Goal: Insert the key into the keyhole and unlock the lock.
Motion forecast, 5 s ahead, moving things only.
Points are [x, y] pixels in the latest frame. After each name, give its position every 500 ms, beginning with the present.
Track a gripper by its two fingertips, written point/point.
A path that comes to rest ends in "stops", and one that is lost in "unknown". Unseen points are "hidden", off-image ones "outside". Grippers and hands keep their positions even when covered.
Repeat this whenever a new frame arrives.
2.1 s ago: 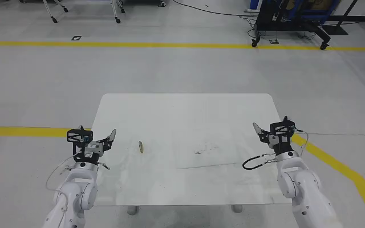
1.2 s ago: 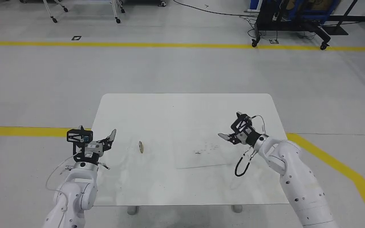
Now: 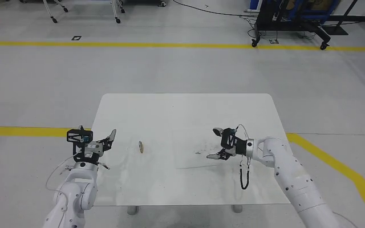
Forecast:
small silver key: [198, 153] [198, 153] [198, 153] [197, 152] [194, 146] [195, 137] [199, 129] [203, 122] [209, 113] [212, 111] [204, 107]
robot's left gripper: [83, 127]/[119, 132] [83, 127]/[119, 132] [83, 127]/[119, 132] [83, 127]/[119, 132] [83, 127]/[119, 132] [83, 127]/[119, 132] [83, 127]/[119, 132] [77, 122]/[117, 127] [103, 121]/[132, 132] [175, 120]/[174, 127] [190, 114]/[190, 128]
robot's right gripper: [208, 160]/[214, 130] [202, 165]/[201, 144] [200, 160]/[198, 145] [195, 154]/[195, 153] [191, 146]/[191, 145] [191, 142]/[190, 142] [205, 125]/[205, 124] [209, 113]/[209, 113] [212, 110]/[212, 109] [219, 106]/[219, 106] [206, 103]/[206, 103]

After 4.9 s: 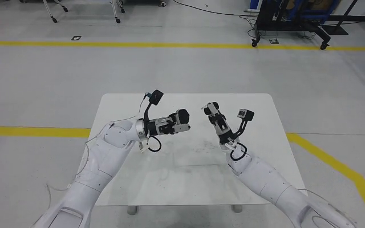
small silver key: [205, 107] [200, 107] [196, 111] [195, 110] [196, 109] [196, 108] [196, 108] [196, 108] [195, 108] [194, 109] [193, 110]
robot's left gripper: [188, 115]/[187, 129] [192, 113]/[193, 119] [193, 112]/[195, 117] [194, 110]/[194, 110] [193, 108]/[196, 112] [195, 109]/[197, 111] [195, 108]/[195, 109] [195, 108]/[195, 108] [194, 107]/[194, 107] [192, 106]/[193, 106] [189, 109]/[189, 109]
robot's right gripper: [209, 103]/[209, 103] [203, 102]/[203, 102] [199, 106]/[199, 106] [198, 106]/[198, 106] [199, 105]/[198, 105] [198, 104]/[198, 104] [198, 105]/[198, 105] [199, 104]/[199, 104] [200, 105]/[199, 105] [207, 108]/[199, 106] [208, 109]/[199, 107]

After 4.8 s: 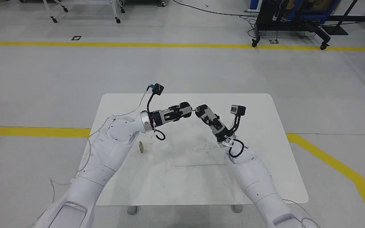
small silver key: [194, 110] [191, 110] [190, 115] [189, 122] [189, 127] [193, 128] [204, 125] [210, 123] stops
robot's left gripper: [192, 108]/[192, 109] [189, 109]/[189, 109] [175, 121]/[175, 121] [187, 125]/[187, 125] [187, 125]/[187, 125] [186, 126]/[187, 127] [165, 112]/[172, 119] [164, 112]/[172, 120] [139, 115]/[156, 132] [131, 131]/[153, 153] [133, 143]/[155, 154]
robot's right gripper: [208, 109]/[199, 107] [208, 109]/[199, 107] [208, 119]/[199, 121] [196, 124]/[192, 126] [190, 128]/[189, 129] [189, 131]/[189, 131] [212, 125]/[212, 125] stops

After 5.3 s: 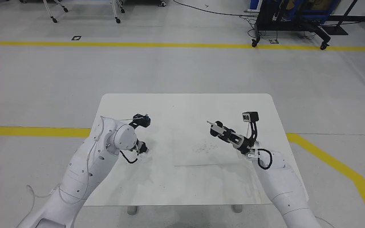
small silver key: [210, 123] [210, 123] [210, 123] [210, 123] [210, 123] [210, 123] [208, 116] [206, 110] [203, 102] [191, 96] [187, 93]
brass padlock: hidden hidden [141, 147] [141, 143] [141, 141] [153, 115] [159, 114] [164, 112] [172, 112] [180, 114] [177, 113]
robot's left gripper: [135, 146]/[150, 152] [135, 146]/[146, 150] [142, 146]/[142, 146] [141, 139]/[141, 139] [141, 138]/[142, 138] [152, 114]/[152, 114] [158, 109]/[159, 109] [167, 108]/[167, 108] [171, 109]/[172, 109] [182, 112]/[182, 112] [180, 105]/[180, 105]
robot's right gripper: [212, 125]/[211, 125] [212, 125]/[211, 125] [212, 125]/[211, 125] [212, 125]/[211, 125] [212, 125]/[211, 125] [212, 125]/[211, 125] [210, 119]/[210, 119] [203, 108]/[203, 108] [201, 104]/[200, 104] [192, 95]/[192, 95] [187, 95]/[187, 95]

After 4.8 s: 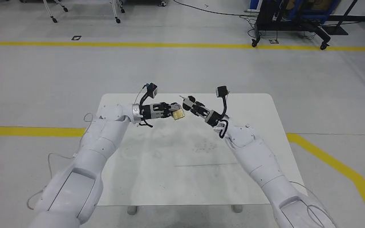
small silver key: [183, 97] [193, 87] [196, 96] [199, 111] [196, 118] [189, 115] [189, 112] [189, 111] stops
brass padlock: [177, 112] [177, 113] [182, 115] [184, 113] [184, 112] [184, 109] stops
robot's right gripper: [184, 99]/[184, 99] [194, 89]/[194, 89] [193, 96]/[193, 97] [200, 116]/[200, 116] [200, 117]/[200, 117] [188, 116]/[188, 117] [190, 113]/[190, 113] [188, 111]/[188, 111] [188, 111]/[188, 111] stops

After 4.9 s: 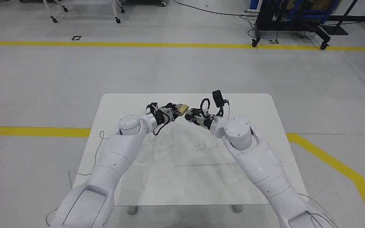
small silver key: [187, 110] [186, 109] [182, 107] [183, 107] [183, 108] [183, 109] [184, 109] [185, 109] [186, 109] [189, 115] [200, 144]
brass padlock: [182, 108] [182, 108] [179, 105] [179, 104] [179, 104] [179, 105] [180, 105] [180, 105] [181, 105] [184, 111] [196, 137]
robot's left gripper: [184, 106]/[184, 105] [183, 106]/[183, 105] [180, 102]/[180, 101] [179, 97]/[179, 97] [180, 99]/[180, 99] [180, 100]/[180, 100] [180, 100]/[180, 100] [180, 100]/[180, 100] [181, 100]/[181, 100] [183, 102]/[183, 101] [200, 138]/[200, 138]
robot's right gripper: [186, 111]/[186, 111] [184, 107]/[187, 112] [181, 100]/[194, 120] [200, 95]/[195, 118] [188, 106]/[188, 107] [185, 105]/[185, 109] [184, 106]/[183, 111] [187, 107]/[187, 107] [187, 110]/[187, 110] [208, 95]/[199, 118] [251, 87]/[233, 114]

